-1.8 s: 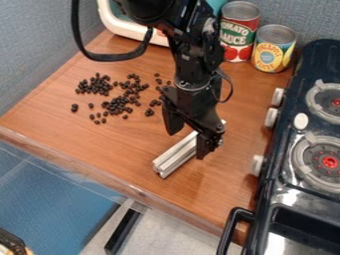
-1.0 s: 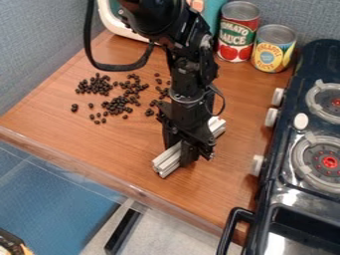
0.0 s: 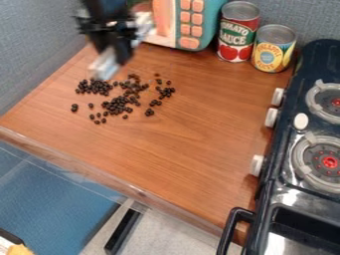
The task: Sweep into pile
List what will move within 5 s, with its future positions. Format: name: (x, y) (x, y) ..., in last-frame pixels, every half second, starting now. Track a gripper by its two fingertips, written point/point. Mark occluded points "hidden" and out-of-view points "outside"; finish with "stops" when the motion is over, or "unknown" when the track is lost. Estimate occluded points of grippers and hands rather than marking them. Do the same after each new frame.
silver aluminum bar: (123, 46) (89, 60) (56, 73) (46, 81) (52, 86) (57, 89) (62, 94) (73, 101) (97, 105) (115, 111) (134, 117)
black beans: (121, 96) (121, 96) (121, 96) (121, 96) (121, 96) (121, 96) (122, 96) (124, 97) (131, 98) (140, 102) (150, 105)
black robot gripper: (105, 55)/(123, 65) (72, 68)/(88, 78) (39, 81)/(53, 91) (29, 89)/(44, 98) (36, 93)/(51, 102) (41, 96)/(58, 105) (46, 102)/(63, 111) (57, 109)/(74, 117) (82, 116)/(100, 122) (100, 122)/(119, 129) (120, 128)/(138, 135)

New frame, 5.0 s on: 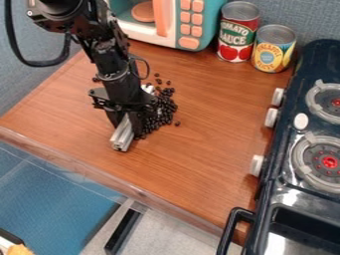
silver aluminum bar: (134, 117) (139, 109) (109, 65) (82, 61) (81, 62) (87, 69) (98, 75) (114, 78) (131, 79) (146, 83) (154, 80)
black beans: (150, 105) (154, 107) (155, 107) (155, 107) (155, 107) (155, 107) (156, 107) (158, 108) (160, 108) (163, 108) (165, 109)
black robot gripper: (120, 128)/(138, 135) (121, 120)/(141, 128) (91, 75)/(111, 83) (66, 68)/(83, 76) (66, 69)/(81, 79) (73, 75)/(86, 84) (83, 80)/(97, 90) (99, 84)/(113, 94) (116, 85)/(130, 96) (130, 89)/(144, 100) (137, 86)/(150, 98)

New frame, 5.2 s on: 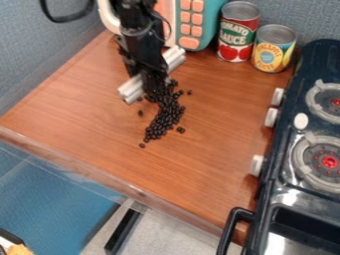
silver aluminum bar: (152, 75) (147, 97) (141, 119) (136, 136) (133, 137) (130, 137) (138, 121) (155, 105) (166, 96) (172, 73) (177, 38)
black beans: (165, 109) (165, 109) (165, 109) (165, 109) (165, 108) (165, 108) (166, 105) (176, 99) (184, 94) stops
black robot gripper: (135, 80)/(149, 93) (135, 109)/(151, 113) (135, 138)/(153, 133) (135, 160)/(154, 149) (133, 158)/(150, 146) (131, 155)/(146, 143) (140, 138)/(154, 126) (158, 121)/(171, 109) (169, 112)/(181, 99) (174, 91)/(187, 78) (178, 60)/(193, 46)

